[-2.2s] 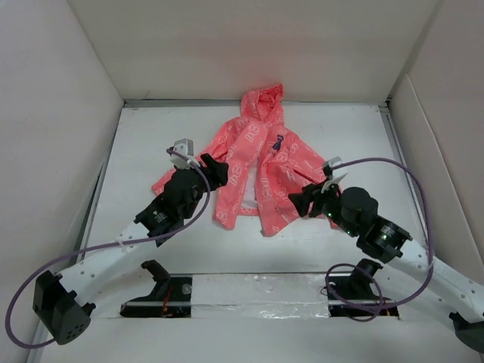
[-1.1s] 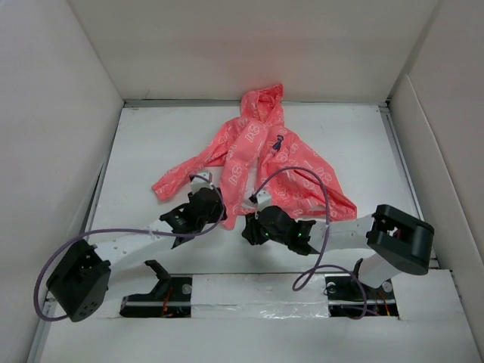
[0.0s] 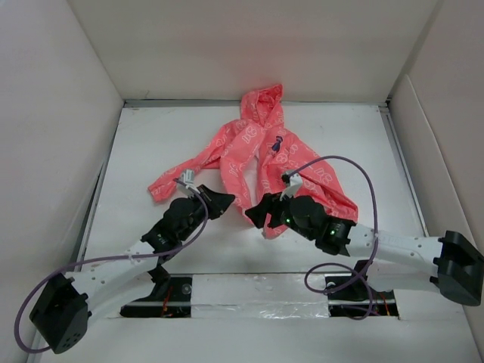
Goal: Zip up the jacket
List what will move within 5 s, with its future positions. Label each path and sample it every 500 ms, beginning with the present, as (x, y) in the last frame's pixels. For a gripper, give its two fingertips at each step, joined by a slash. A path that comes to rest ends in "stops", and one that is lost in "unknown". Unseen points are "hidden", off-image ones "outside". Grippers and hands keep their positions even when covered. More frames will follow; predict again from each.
robot's left gripper: (232, 195)/(234, 195) (230, 200)/(231, 199) (232, 199)/(233, 198) (231, 195)/(232, 195) (232, 193)/(232, 192) (230, 192)/(230, 192) (228, 201)/(230, 200) (222, 202)/(230, 202) (233, 204)/(240, 208) (239, 207)/(246, 212) (243, 206)/(248, 212)
robot's right gripper: (246, 210)/(260, 206) (243, 205)/(254, 204) (242, 208)/(248, 208) (239, 209)/(247, 209) (239, 203)/(243, 202) (240, 202)/(241, 202) (246, 196)/(246, 196) (248, 206)/(248, 206) (250, 211)/(250, 211) (249, 204)/(249, 204) (248, 202)/(248, 202)

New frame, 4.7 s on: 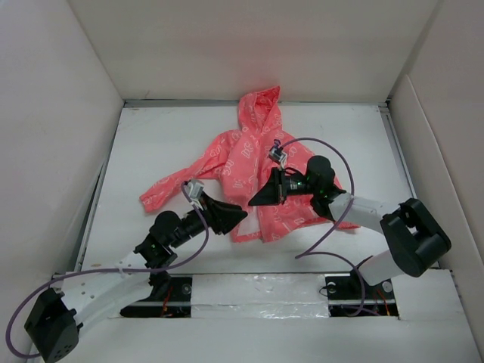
robot's left gripper: (240, 206)/(246, 212) (243, 207)/(247, 211) (244, 208)/(247, 211) (243, 206)/(244, 207) (234, 197)/(235, 197) (235, 200)/(236, 199) (235, 204)/(236, 203) stops
robot's right gripper: (249, 204)/(249, 204) (248, 202)/(248, 202) (247, 203)/(247, 203) (249, 201)/(249, 202) (272, 199)/(272, 199) (276, 245)/(285, 246) (263, 245)/(272, 246) (263, 239)/(271, 241) (263, 238)/(269, 241) (265, 236)/(267, 237) (263, 236)/(266, 237)

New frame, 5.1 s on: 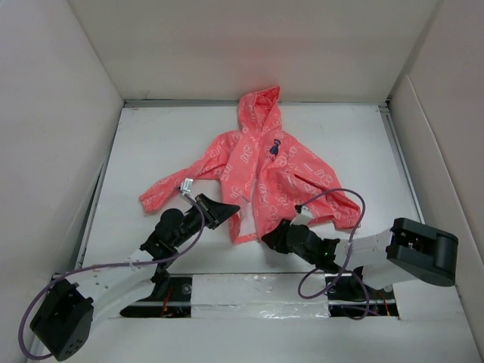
pink hooded jacket: (261, 172) (261, 172) (260, 172) (259, 172) (241, 192) stops
robot's left gripper: (237, 206)/(238, 205) (238, 208)/(239, 207) (238, 202)/(239, 202) (233, 198)/(234, 198) (230, 182)/(231, 182) (230, 186)/(231, 186) (224, 198)/(224, 198) (226, 196)/(226, 197) stops
robot's right gripper: (262, 237)/(265, 237) (264, 227)/(264, 227) (265, 195)/(265, 195) (247, 206)/(247, 206) (252, 190)/(252, 190) (241, 199)/(241, 199) (242, 198)/(242, 198) (243, 188)/(243, 188) stops

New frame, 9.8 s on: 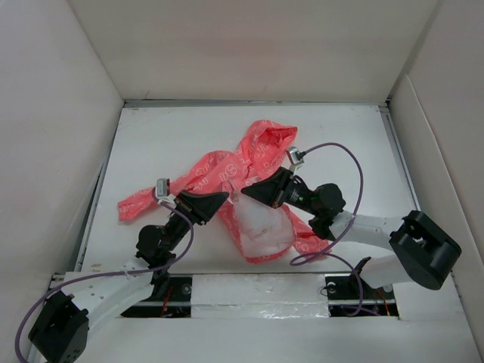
robot's left gripper: (227, 191)/(227, 192) (228, 192)/(228, 192) (228, 192)/(228, 192) (229, 192)/(229, 193) (230, 194)/(229, 194) (227, 197)/(227, 197) (226, 198)/(227, 198) (208, 191)/(210, 191) (221, 159)/(222, 159) (220, 166)/(221, 167) (223, 170)/(224, 171)
robot's right gripper: (241, 188)/(241, 188) (241, 188)/(241, 188) (241, 188)/(241, 188) (241, 189)/(241, 189) (239, 188)/(239, 188) (238, 188)/(238, 188) (237, 190)/(237, 190) (244, 152)/(244, 152) (247, 153)/(247, 153) (245, 159)/(245, 159) (241, 162)/(241, 162)

